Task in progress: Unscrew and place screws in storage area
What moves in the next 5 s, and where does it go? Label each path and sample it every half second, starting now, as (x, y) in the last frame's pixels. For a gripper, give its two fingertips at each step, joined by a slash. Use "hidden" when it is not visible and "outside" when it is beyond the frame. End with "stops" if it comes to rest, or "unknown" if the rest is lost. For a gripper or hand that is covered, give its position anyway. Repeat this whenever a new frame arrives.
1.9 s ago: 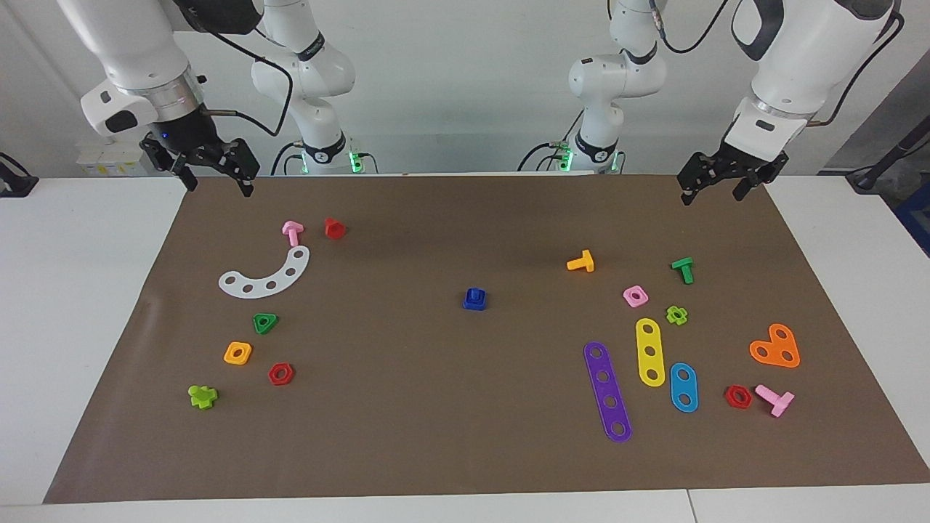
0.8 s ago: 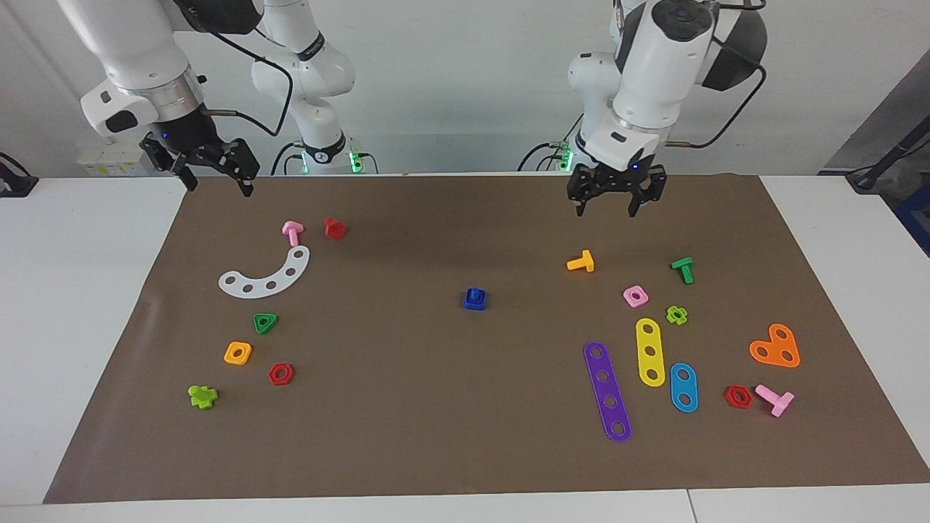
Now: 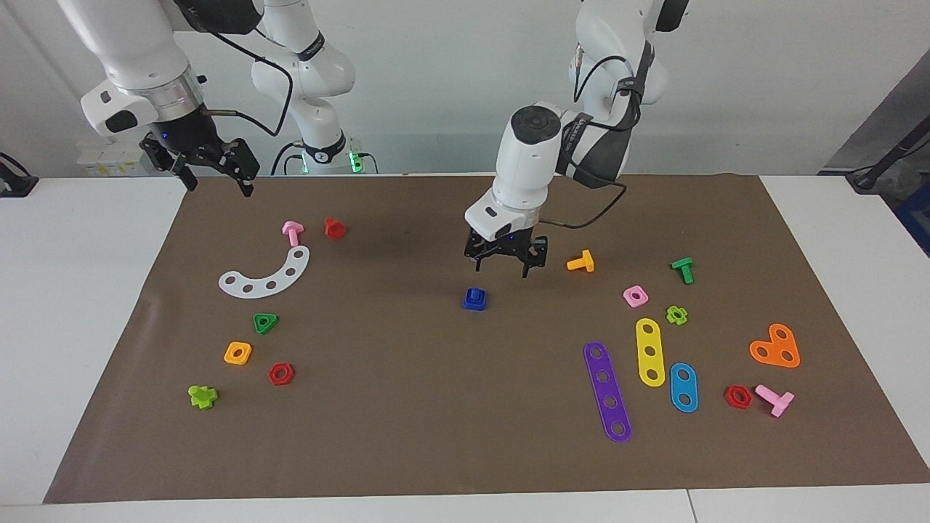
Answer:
robot's left gripper: (479, 268)/(522, 274) (460, 286)/(501, 293) (454, 292)/(492, 300) (453, 290)/(490, 298) (453, 291)/(489, 298) (454, 291)/(486, 298) (455, 292)/(485, 299) stops

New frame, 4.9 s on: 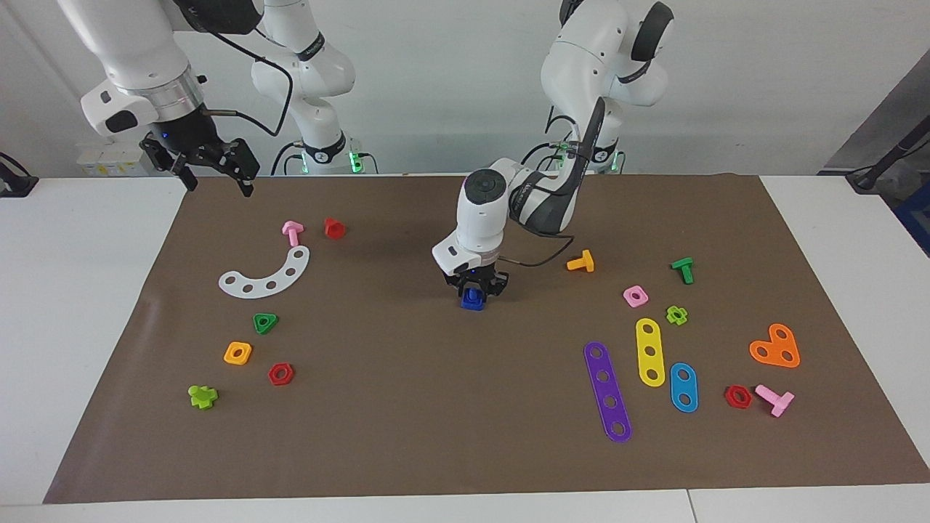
blue square nut: (472, 296) (473, 296) (473, 296) (474, 296) (476, 294) (492, 294) (546, 304) (598, 318) stops
robot's left gripper: (460, 294)/(483, 299) (463, 295)/(482, 299) (464, 295)/(482, 299) (463, 294)/(482, 299) (464, 290)/(484, 294) (476, 290)/(496, 294) (537, 301)/(559, 306) (591, 314)/(611, 321) (584, 303)/(613, 314) (623, 288)/(666, 301) (724, 240)/(773, 243)
robot's right gripper: (194, 187)/(246, 192) (194, 187)/(246, 192) (194, 187)/(246, 192) (194, 187)/(246, 192) (194, 187)/(246, 192) (194, 187)/(246, 192) (194, 187)/(246, 192) (194, 187)/(246, 192) (194, 187)/(246, 192) (195, 185)/(248, 189) (280, 218)/(332, 216)

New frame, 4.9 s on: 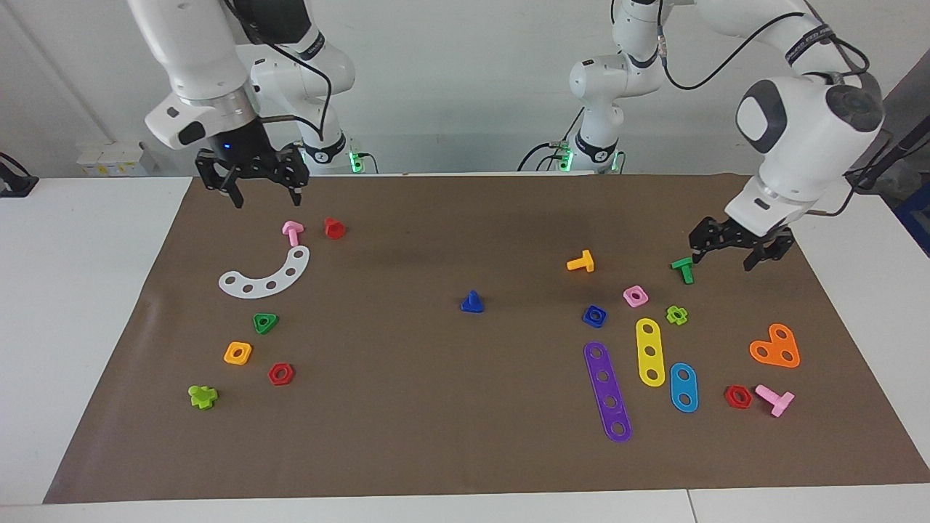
blue screw: (472, 302) (472, 302) (472, 302) (472, 302) (472, 302) (472, 302) (472, 302) (472, 303) (467, 304) (381, 304) (311, 311)
robot's left gripper: (699, 258)/(747, 264) (750, 188)/(800, 187) (714, 189)/(763, 187) (705, 201)/(754, 199) (705, 199)/(754, 196) (702, 197)/(750, 195) (697, 191)/(744, 189) stops
robot's right gripper: (241, 204)/(295, 202) (399, 259)/(446, 259) (471, 293)/(510, 292) (462, 298)/(501, 298) (461, 301)/(487, 300) (461, 303)/(484, 302) (465, 303)/(479, 303) (465, 303)/(478, 302) (468, 303)/(476, 303) (388, 300)/(398, 301) (295, 309)/(305, 309)

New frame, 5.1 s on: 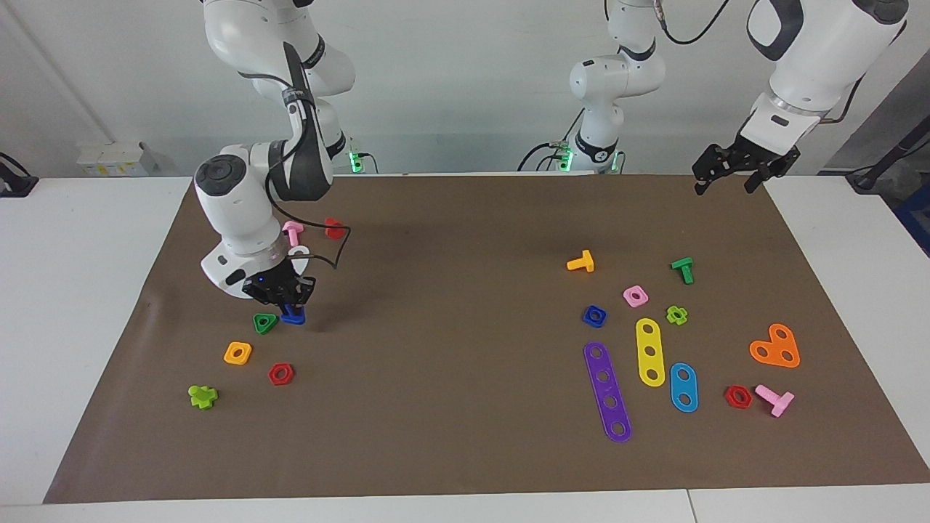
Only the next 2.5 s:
robot's right gripper: (287, 312)/(297, 312) (294, 313)/(302, 313) (285, 315)/(310, 315) (228, 269)/(277, 269) (206, 193)/(254, 200) (191, 173)/(242, 178)

